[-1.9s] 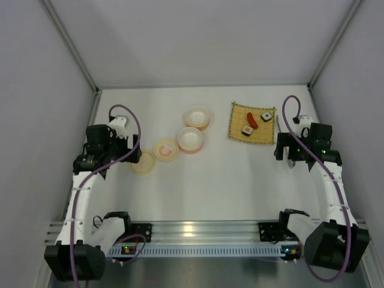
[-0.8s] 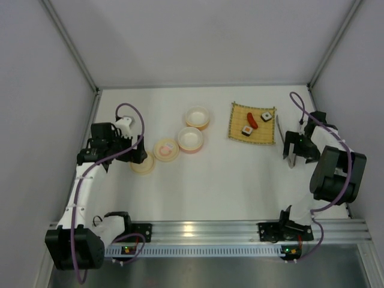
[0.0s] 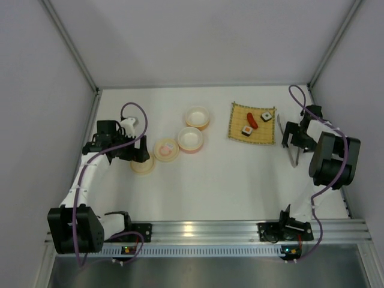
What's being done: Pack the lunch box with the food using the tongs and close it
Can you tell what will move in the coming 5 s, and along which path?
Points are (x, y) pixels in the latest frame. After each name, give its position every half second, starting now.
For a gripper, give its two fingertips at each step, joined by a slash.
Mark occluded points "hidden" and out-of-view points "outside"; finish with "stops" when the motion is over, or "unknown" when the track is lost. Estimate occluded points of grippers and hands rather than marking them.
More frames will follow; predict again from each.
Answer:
metal tongs: (292, 140) (293, 139) (294, 137) (292, 138) (295, 134) (295, 126) (293, 124) (275, 125) (272, 124) (271, 122) (269, 122)
robot's right gripper: (284, 147)/(303, 152) (285, 142)/(302, 146) (289, 141)/(297, 142) (289, 142)/(294, 143) (291, 139)/(296, 139) (293, 130)/(297, 130) (289, 128)/(295, 128) (272, 129)/(278, 128) (270, 129)/(276, 128) (269, 127)/(276, 125) (266, 127)/(273, 126)

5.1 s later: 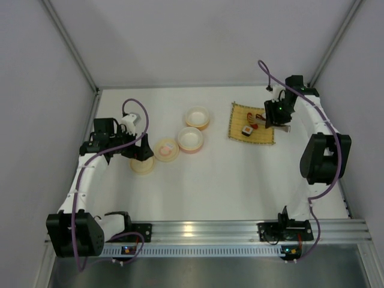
metal tongs: (268, 122) (268, 122) (268, 122) (267, 121) (265, 117) (253, 111) (232, 108) (218, 109) (219, 121) (215, 118) (216, 116)
red sausage: (252, 121) (252, 121) (251, 121) (251, 120) (249, 115) (235, 107) (213, 103) (199, 103) (199, 115) stops
robot's right gripper: (266, 127)/(273, 126) (265, 127)/(271, 126) (265, 127)/(271, 126) (266, 127)/(270, 126) (266, 123)/(270, 123) (253, 114)/(257, 112) (229, 111)/(232, 108) (218, 113)/(221, 111) (218, 125)/(221, 123) (215, 122)/(219, 120) (217, 122)/(221, 119)

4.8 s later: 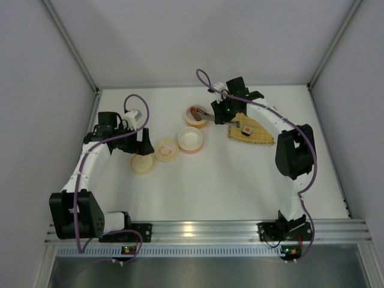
metal tongs: (215, 118) (218, 115) (226, 108) (253, 115) (270, 125) (270, 127) (269, 128) (269, 128) (268, 124) (253, 122) (220, 124)
sushi piece with orange centre: (247, 131) (247, 131) (247, 131) (247, 131) (247, 131) (247, 131) (247, 131) (247, 131) (246, 126) (229, 123) (194, 128)
robot's right gripper: (216, 123)/(219, 120) (217, 119)/(221, 115) (216, 117)/(221, 113) (263, 113)/(272, 108) (270, 133)/(278, 127) (269, 135)/(278, 128) (268, 135)/(274, 129) (269, 133)/(273, 130) (269, 132)/(273, 128) (252, 122)/(256, 118) (220, 129)/(223, 124)

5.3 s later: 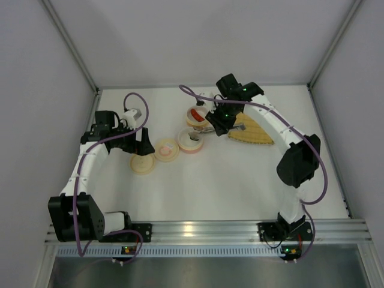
metal tongs: (217, 130) (216, 131) (213, 135) (213, 134) (215, 130) (221, 113) (264, 104) (279, 110) (283, 113) (282, 117) (278, 118)
robot's right gripper: (218, 134)/(221, 129) (217, 136)/(220, 131) (214, 140)/(216, 134) (215, 140)/(218, 133) (216, 140)/(219, 132) (217, 124)/(221, 116) (270, 109)/(277, 104) (280, 117)/(287, 113) (282, 119)/(291, 114) (280, 123)/(289, 118) (282, 123)/(287, 120)

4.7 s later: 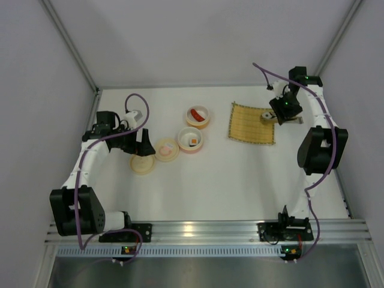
metal tongs: (281, 119) (275, 117) (251, 124) (219, 136) (212, 133) (210, 132) (208, 132) (223, 121) (256, 117) (287, 124) (286, 127)
sushi piece with green centre: (266, 116) (257, 113) (232, 122) (197, 138) (191, 136) (189, 136) (186, 137) stops
robot's right gripper: (280, 124)/(288, 120) (280, 123)/(285, 120) (239, 127)/(242, 122) (219, 141)/(221, 136) (214, 136)/(216, 131) (212, 137)/(215, 132) (209, 139)/(213, 129) (209, 135)/(214, 126) (265, 119)/(273, 115) (286, 125)/(291, 120) (286, 130)/(289, 125)

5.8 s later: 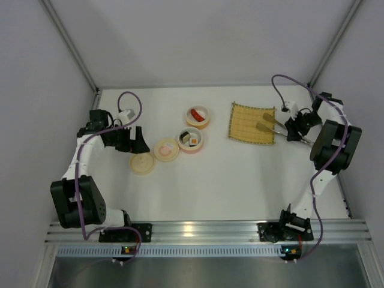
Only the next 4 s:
plain beige round lid: (142, 163) (142, 163) (142, 163) (142, 163) (142, 163) (142, 163) (144, 161) (150, 161) (158, 164)
robot's left gripper: (135, 148)/(149, 150) (135, 148)/(149, 150) (131, 139)/(146, 143) (127, 146)/(144, 150) (117, 159)/(133, 162) (123, 165)/(131, 166) (130, 162)/(130, 162) (140, 161)/(140, 161) (150, 164)/(150, 164)
robot's right gripper: (288, 140)/(292, 133) (286, 141)/(292, 131) (286, 109)/(300, 94) (249, 131)/(264, 121) (239, 142)/(254, 131) (230, 149)/(243, 132) (211, 164)/(214, 141) (192, 164)/(188, 141) (184, 171)/(169, 153)

